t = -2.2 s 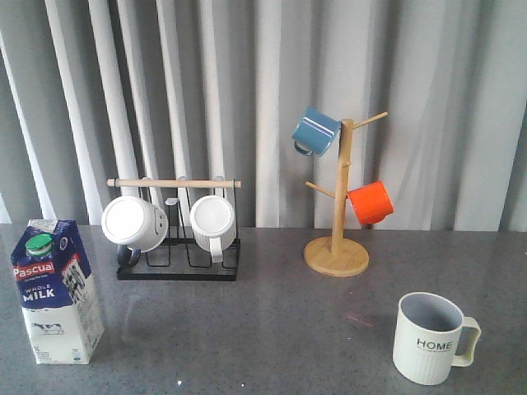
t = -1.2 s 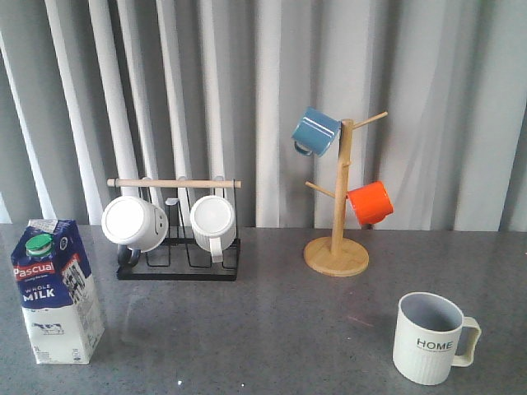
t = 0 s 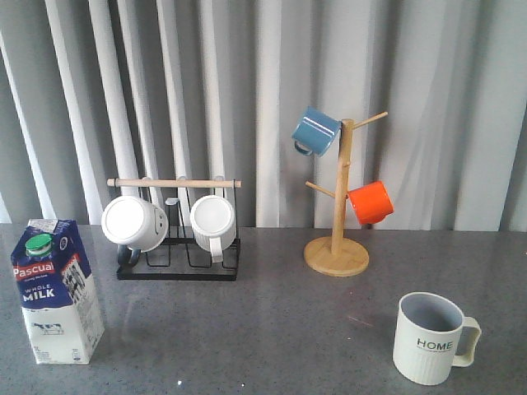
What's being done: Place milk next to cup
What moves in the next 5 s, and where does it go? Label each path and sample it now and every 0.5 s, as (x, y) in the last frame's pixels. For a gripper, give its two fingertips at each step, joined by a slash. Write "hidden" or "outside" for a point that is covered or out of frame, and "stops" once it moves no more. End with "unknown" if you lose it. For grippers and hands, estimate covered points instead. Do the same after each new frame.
white HOME mug: (431, 338) (431, 338) (431, 338) (431, 338) (431, 338) (431, 338) (431, 338) (431, 338) (431, 338) (427, 333) (381, 330)
robot's right gripper: outside outside (521, 327)/outside (512, 316)/outside (485, 342)/outside (485, 337)/outside (477, 354)/(523, 349) (474, 361)/(517, 358) (464, 349)/(502, 349) (455, 343)/(457, 343) (349, 298)/(351, 298)

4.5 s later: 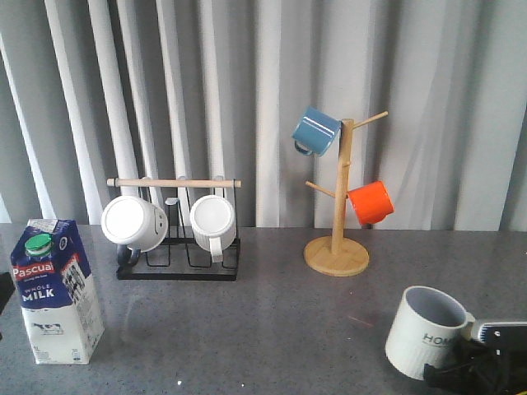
white HOME mug: (427, 333) (382, 330) (336, 326) (291, 323) stops
robot's left gripper: outside outside outside outside outside outside outside outside outside/(1, 235) (19, 203)/(66, 204) (10, 242)/(55, 236)
robot's right gripper: (456, 343)/(458, 343) (350, 298)/(352, 298) (322, 322)/(327, 321) (320, 338)/(341, 335) (360, 289)/(385, 282) (457, 236)/(474, 233) (483, 233)/(483, 233) stops

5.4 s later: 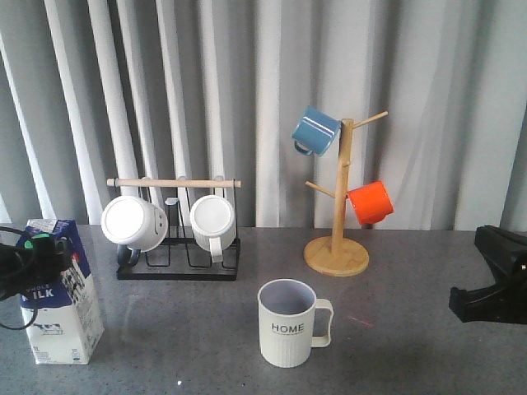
blue and white milk carton: (58, 293) (54, 293) (54, 293) (64, 288) (125, 264) (210, 298) (214, 297) (211, 294) (221, 291) (225, 296) (226, 298)
robot's left gripper: (17, 252)/(61, 246) (29, 259)/(54, 256) (29, 259)/(54, 255) (39, 254)/(64, 251) (99, 237)/(127, 233) (188, 267)/(214, 266) (197, 269)/(223, 268) (190, 265)/(216, 264) (207, 261)/(232, 260) (205, 266)/(239, 265) (203, 264)/(240, 263)

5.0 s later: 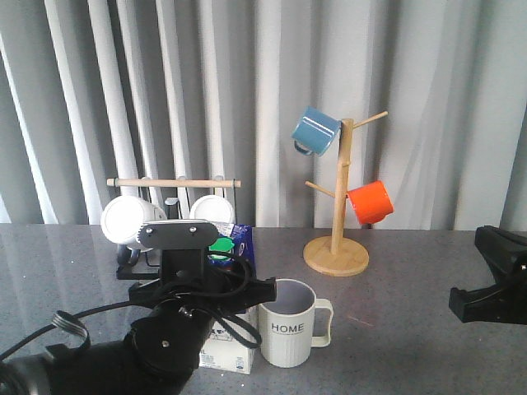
robot's left gripper: (204, 264)/(240, 263) (189, 203)/(226, 202) (156, 123)/(156, 123) (137, 34)/(137, 34) (142, 39)/(142, 39) (104, 216)/(104, 216) outside outside stops

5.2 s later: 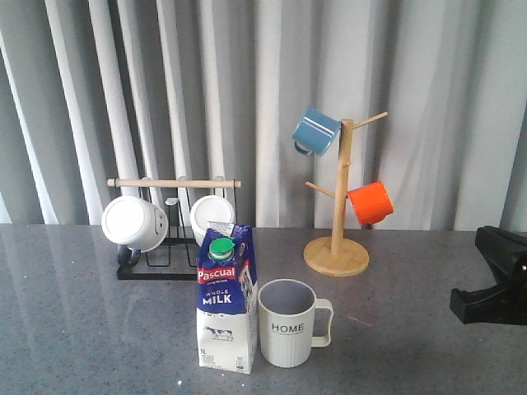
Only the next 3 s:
robot's right gripper: (483, 236)/(483, 236) outside outside stops

